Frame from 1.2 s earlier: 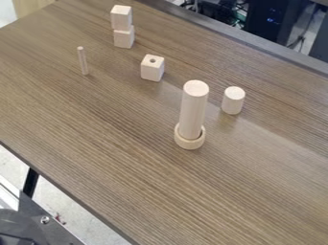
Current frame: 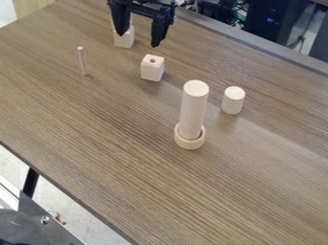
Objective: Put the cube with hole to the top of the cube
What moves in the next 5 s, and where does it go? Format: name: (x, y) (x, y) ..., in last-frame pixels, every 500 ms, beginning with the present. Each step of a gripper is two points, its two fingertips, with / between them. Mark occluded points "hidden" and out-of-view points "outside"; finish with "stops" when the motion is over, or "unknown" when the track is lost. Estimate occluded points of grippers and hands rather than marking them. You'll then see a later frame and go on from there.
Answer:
wooden cube with hole: (153, 68) (153, 68) (153, 68) (153, 68) (149, 66) (146, 61) (147, 43) (141, 16) (130, 1) (124, 0) (120, 0)
black robot gripper: (121, 35)/(154, 47) (124, 46)/(158, 55) (127, 54)/(162, 62) (130, 60)/(165, 67) (133, 65)/(160, 71) (132, 62)/(157, 68) (133, 44)/(158, 50) (127, 16)/(151, 21) (120, 0)/(143, 5) outside outside

